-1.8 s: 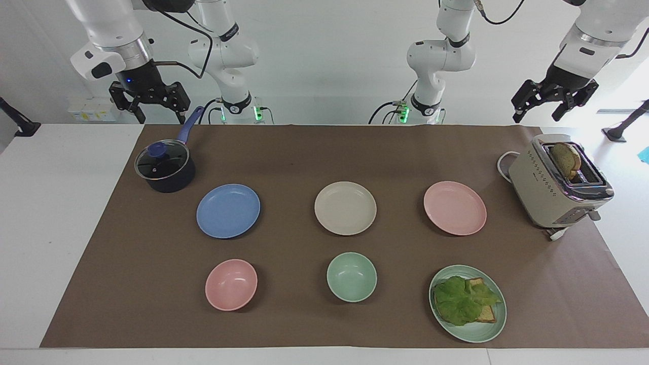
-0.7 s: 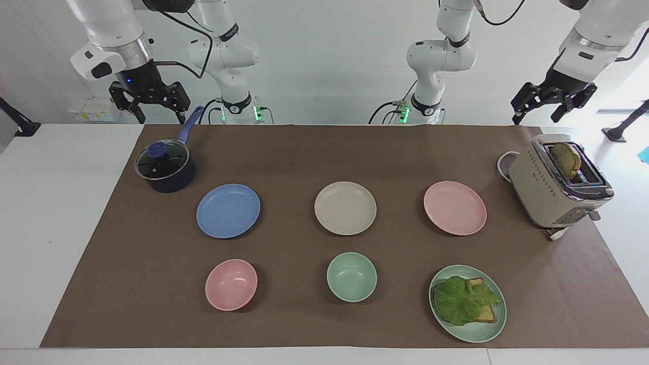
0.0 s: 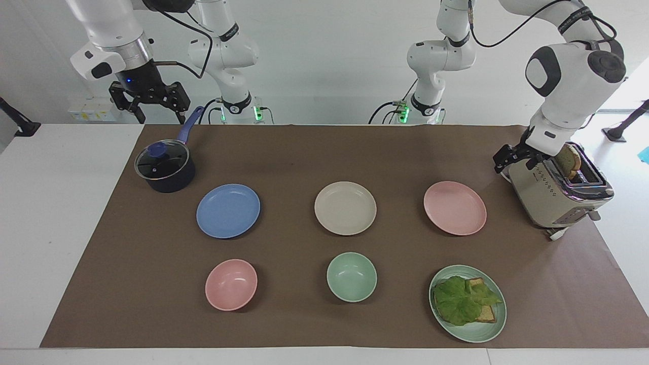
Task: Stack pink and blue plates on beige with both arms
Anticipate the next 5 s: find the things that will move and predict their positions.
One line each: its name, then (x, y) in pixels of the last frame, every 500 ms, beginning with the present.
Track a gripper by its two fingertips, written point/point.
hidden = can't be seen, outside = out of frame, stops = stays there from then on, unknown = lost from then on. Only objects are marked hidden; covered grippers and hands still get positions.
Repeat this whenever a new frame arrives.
pink plate: (454, 208) (454, 208) (454, 208) (452, 203) (430, 200) (384, 202) (358, 207) (354, 210) (349, 208) stops
robot's left gripper: (487, 188)/(514, 184) (471, 205)/(496, 200) (473, 204)/(481, 202) (476, 194)/(477, 194) (456, 188)/(457, 188) (395, 189)/(396, 189) (376, 196)/(377, 196) (374, 196)/(375, 195) (367, 195)/(373, 193) (365, 197)/(384, 189) (419, 191)/(442, 183)

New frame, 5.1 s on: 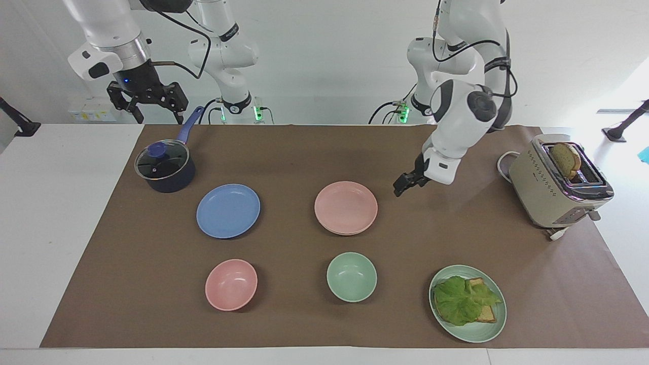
blue plate: (228, 211) (228, 211) (228, 211) (228, 211) (228, 211) (228, 211) (228, 211) (228, 211) (227, 210) (230, 202) (256, 193)
robot's left gripper: (446, 184)/(470, 177) (499, 157)/(531, 153) (504, 143)/(538, 141) stops
robot's right gripper: (142, 121)/(179, 122) (142, 121)/(179, 122) (142, 121)/(179, 122) (141, 123)/(178, 123) (153, 152)/(189, 151) (175, 193)/(206, 189) (178, 214)/(207, 209) (186, 214)/(207, 211) (196, 213)/(201, 212) (197, 201)/(199, 201) (218, 193)/(220, 193)

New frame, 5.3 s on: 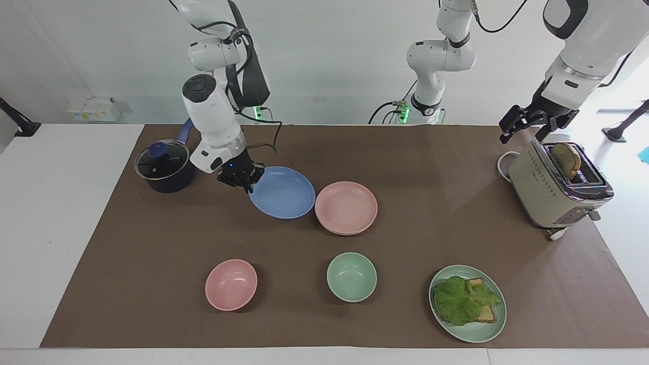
blue plate: (281, 193) (326, 195) (338, 198) (346, 203) stops
robot's right gripper: (247, 191)/(249, 191) (300, 191)/(301, 191) (316, 194)/(318, 194) (311, 199)/(323, 199) (282, 204)/(311, 203) (240, 196)/(272, 196) (199, 164)/(234, 164) (158, 142)/(193, 143) (146, 116)/(184, 116) stops

